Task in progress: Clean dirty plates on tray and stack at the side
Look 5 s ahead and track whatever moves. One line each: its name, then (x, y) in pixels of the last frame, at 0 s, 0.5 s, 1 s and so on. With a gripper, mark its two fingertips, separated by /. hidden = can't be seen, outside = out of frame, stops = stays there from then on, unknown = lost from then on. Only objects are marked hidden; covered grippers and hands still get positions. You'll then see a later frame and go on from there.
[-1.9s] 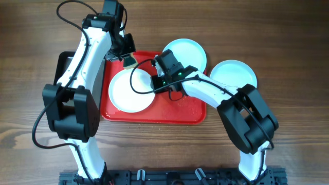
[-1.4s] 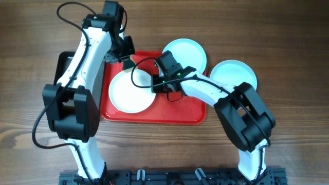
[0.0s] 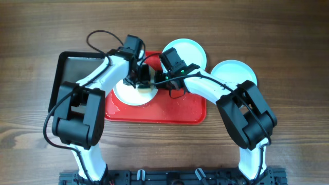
green and yellow sponge: (147, 82) (137, 83) (128, 93) (131, 100) (136, 98) (136, 90) (149, 86) (123, 87) (136, 98) (139, 84) (143, 85)
white plate: (136, 85) (134, 88) (133, 94) (134, 96) (135, 92) (135, 87) (136, 85) (131, 90) stops
robot's left gripper: (144, 80)/(144, 80) (133, 83)/(133, 83) (122, 90)/(122, 90) (134, 102)/(134, 102) (143, 89)/(144, 89) (127, 82)/(127, 82) (150, 82)/(150, 82) (119, 85)/(119, 85) (138, 95)/(138, 95) (142, 79)/(142, 79) (120, 93)/(120, 93)
robot's right gripper: (157, 84)/(157, 84) (153, 88)/(153, 88) (153, 89)/(153, 89) (154, 88)/(154, 88) (160, 82)/(160, 82) (157, 84)/(157, 84) (157, 84)/(157, 84) (153, 87)/(154, 87) stops

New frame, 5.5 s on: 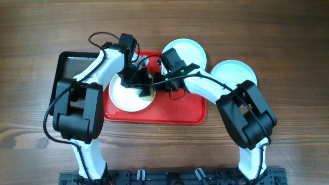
green and yellow sponge: (147, 91) (129, 88) (137, 91) (148, 91) (148, 88) (148, 84) (143, 80) (135, 75) (126, 69) stops
white plate: (132, 89) (132, 89) (132, 89) (132, 89) (133, 88) (134, 87) (135, 88) (136, 91) (137, 94) (157, 79) (163, 68)
robot's left gripper: (147, 87)/(147, 87) (130, 82)/(130, 82) (136, 95)/(136, 95) (144, 84)/(144, 84) (119, 93)/(119, 93) (151, 86)/(151, 86) (118, 81)/(118, 81) (133, 95)/(133, 95) (125, 68)/(125, 68) (120, 66)/(120, 66) (122, 65)/(122, 65)
robot's right gripper: (155, 87)/(155, 87) (155, 86)/(155, 86) (155, 87)/(155, 87) (155, 87)/(155, 87) (154, 87)/(155, 87) (156, 86)/(156, 86) (154, 86)/(154, 86) (153, 88)/(153, 88) (161, 91)/(161, 91) (184, 73)/(184, 73) (183, 69)/(184, 68)

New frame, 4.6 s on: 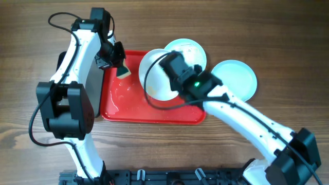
white plate: (161, 75) (164, 66) (163, 69) (165, 80) (196, 68) (240, 72) (233, 81) stops
light blue plate: (184, 60) (184, 60) (184, 60) (184, 60) (184, 60) (184, 60) (184, 60) (184, 60) (172, 70) (158, 83) (154, 88)
robot's right gripper: (185, 71)/(185, 71) (182, 69)/(182, 69) (180, 72)/(180, 72) (184, 74)/(184, 74) (227, 65)/(227, 65) (262, 86)/(262, 86) (238, 73)/(247, 78) (200, 70)/(205, 73) (198, 75)/(199, 75) (178, 91)/(178, 91) (171, 77)/(178, 74)

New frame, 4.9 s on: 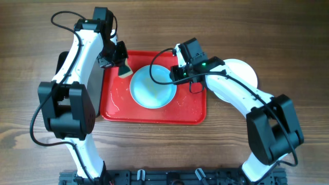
green and yellow sponge: (124, 69) (125, 69) (125, 69) (126, 72) (137, 80) (155, 89) (145, 92) (140, 91) (148, 83) (132, 91) (150, 85)
light blue plate: (153, 87) (156, 92) (153, 91) (144, 82) (144, 81) (144, 81) (143, 84) (141, 85) (141, 82) (141, 84) (143, 80)
robot's left gripper: (122, 64)/(122, 64) (123, 63)/(123, 63) (123, 63)/(123, 63) (122, 64)/(123, 64) (134, 78)/(134, 78) (157, 86)/(157, 86) (134, 74)/(134, 74) (145, 93)/(145, 93) (145, 74)/(145, 74) (128, 93)/(128, 93) (158, 87)/(159, 87)
robot's right gripper: (171, 76)/(179, 74) (173, 80)/(177, 78) (173, 85)/(174, 85) (163, 82)/(167, 82) (165, 82)/(165, 82) stops

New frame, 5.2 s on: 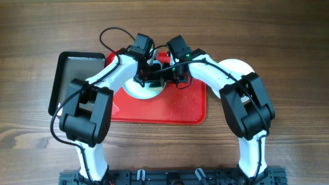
green and yellow sponge: (157, 82) (129, 81) (151, 87) (126, 87) (149, 72) (125, 76) (120, 77) stops
light blue plate: (144, 79) (139, 82) (142, 81) (140, 82) (143, 79) (142, 88) (155, 76) (171, 60) (172, 60) (173, 63) (197, 55)
robot's left gripper: (156, 78)/(156, 78) (125, 78)/(125, 78) (152, 86)/(152, 86) (125, 82)/(126, 82) (151, 69)/(151, 69) (122, 72)/(122, 72) (118, 73)/(118, 73) stops
robot's right gripper: (165, 80)/(165, 80) (161, 82)/(161, 82) (163, 81)/(164, 82) (162, 83)/(162, 83) (164, 81)/(164, 81) (162, 87)/(162, 87) (188, 67)/(189, 67) (191, 62)/(191, 61) (188, 59)/(189, 59) (191, 66)/(192, 66) (206, 59)/(206, 59)

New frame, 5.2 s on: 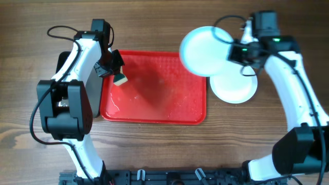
green and yellow sponge: (120, 78) (120, 78) (116, 77) (90, 74) (81, 83) (81, 89) stops
light blue plate: (207, 51) (233, 68) (234, 79) stops
robot's left gripper: (117, 73)/(117, 72) (117, 73)/(117, 73) (117, 73)/(117, 73) (83, 65)/(83, 65) (68, 91)/(91, 84) (66, 60)/(93, 50) stops
robot's right gripper: (234, 57)/(234, 57) (252, 84)/(252, 84) (250, 89)/(260, 95) (211, 63)/(230, 67) (192, 66)/(213, 67) (204, 53)/(231, 54) (244, 80)/(277, 77) (251, 67)/(285, 67) (235, 90)/(263, 86) (227, 96)/(253, 93) (227, 96)/(253, 93)

